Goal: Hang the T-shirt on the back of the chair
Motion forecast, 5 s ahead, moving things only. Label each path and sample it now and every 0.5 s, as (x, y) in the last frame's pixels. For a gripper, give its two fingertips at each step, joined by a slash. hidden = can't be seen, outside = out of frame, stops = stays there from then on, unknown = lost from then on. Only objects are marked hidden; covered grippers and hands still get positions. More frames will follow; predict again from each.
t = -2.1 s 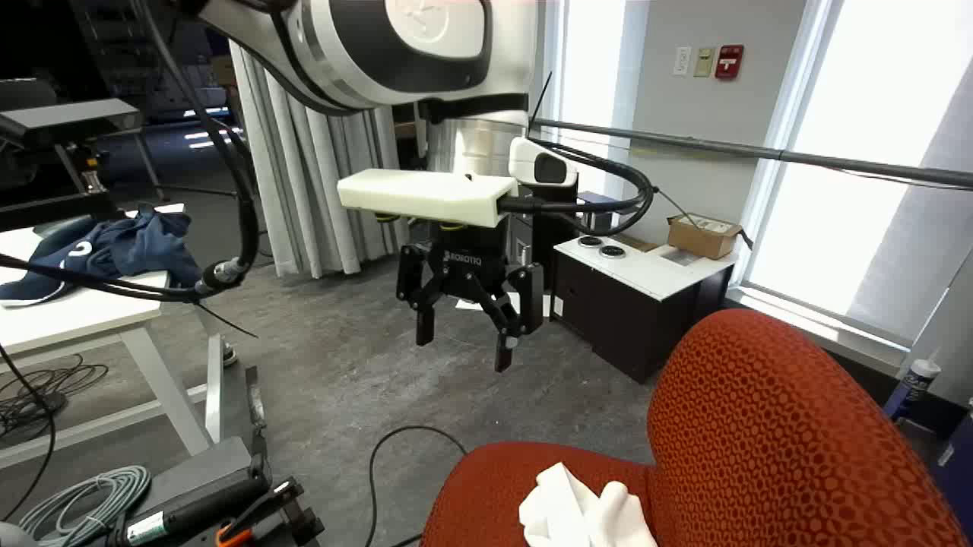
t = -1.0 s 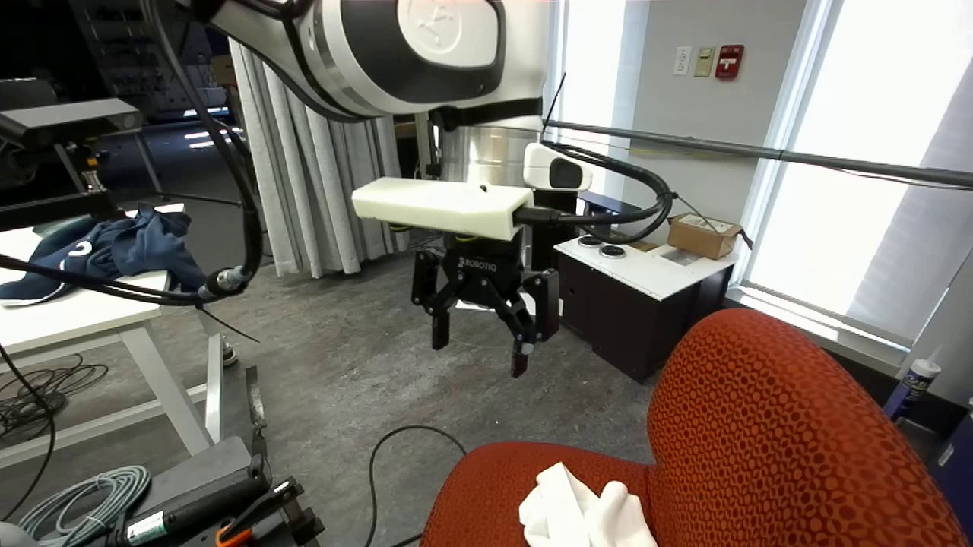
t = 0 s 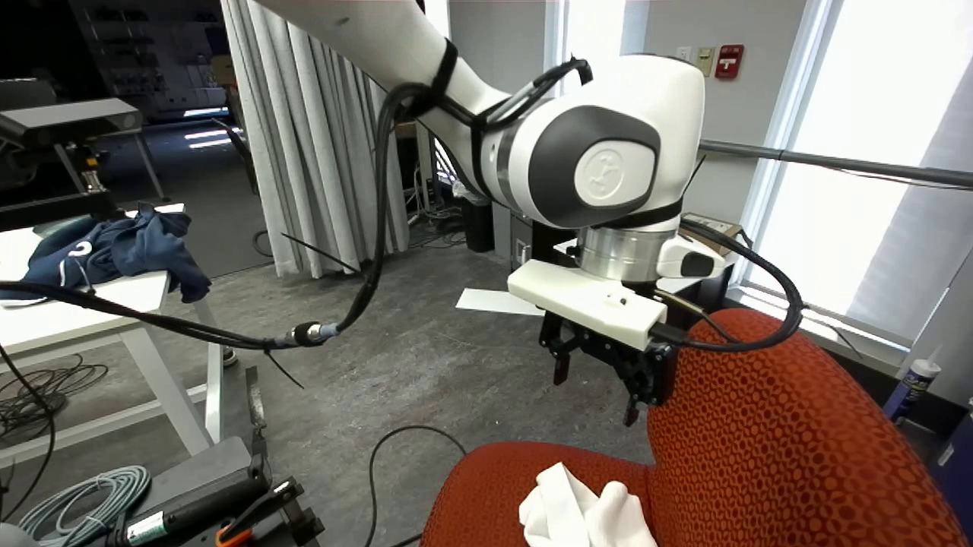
gripper: (630, 421)/(564, 385) (639, 424)/(573, 389) (639, 423)/(574, 388) (636, 424)/(571, 389) (617, 462)/(562, 430) (597, 510)/(552, 475) (600, 539)/(561, 501) outside/(557, 529) outside/(575, 538) (594, 524)/(594, 524) (606, 495)/(606, 495)

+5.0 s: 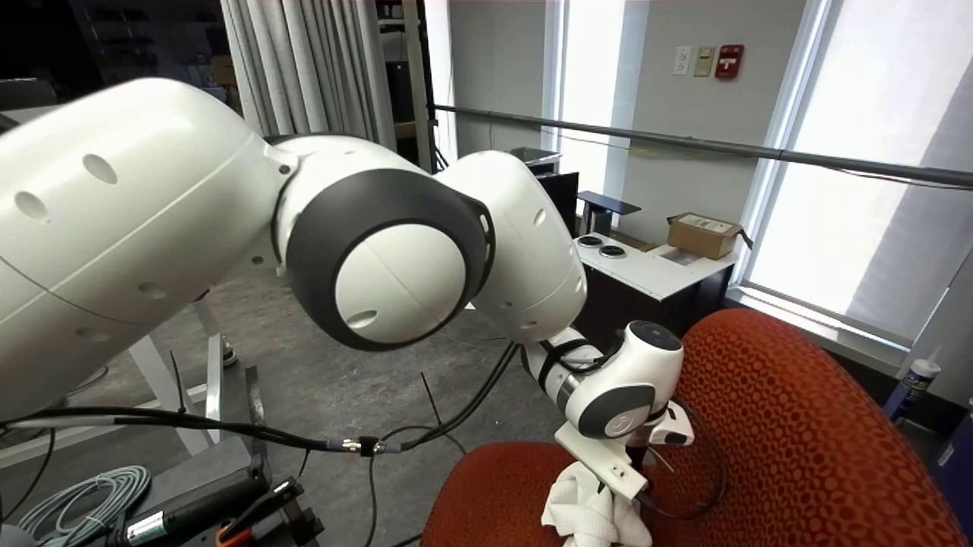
white cloth T-shirt: (596, 515) (604, 512) (604, 512) (604, 512) (604, 512) (604, 515) (604, 519) (604, 522) (604, 523) (610, 514) (626, 487)
gripper: (606, 495)/(606, 495) (617, 467)/(617, 467) (638, 429)/(637, 429) (637, 476)/(606, 453) (619, 529)/(575, 494) outside/(580, 519) outside/(587, 533) (607, 545)/(606, 545) outside (625, 504)/(625, 504) (646, 438)/(646, 438)

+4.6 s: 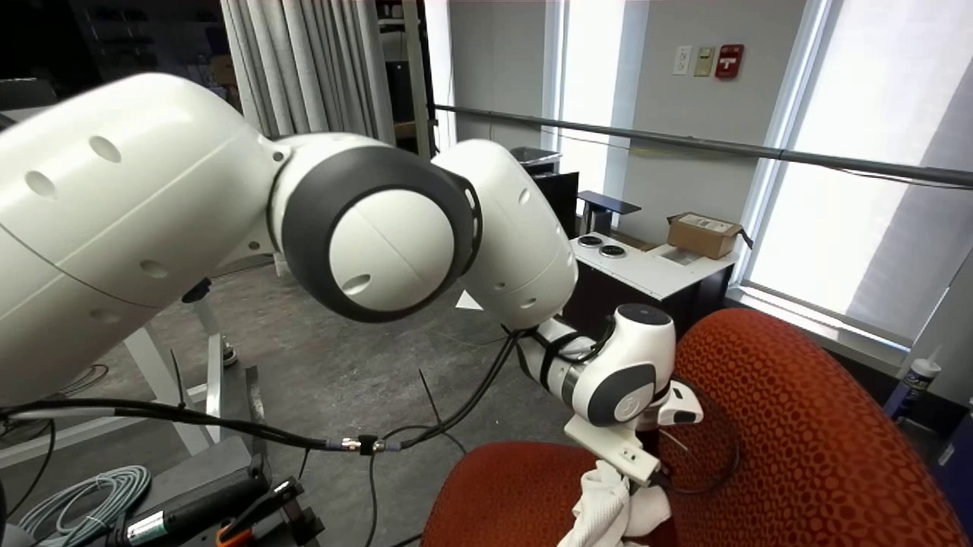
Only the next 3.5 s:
white cloth T-shirt: (613, 511) (630, 481) (654, 451) (688, 425) (744, 406) (800, 401) (817, 410) (818, 421)
gripper: (629, 490)/(629, 490) (653, 428)/(653, 428) (696, 389)/(696, 389) (748, 366)/(748, 366) (820, 354)/(820, 354) (920, 339)/(920, 339) (938, 353)/(938, 353) (955, 364)/(914, 334)

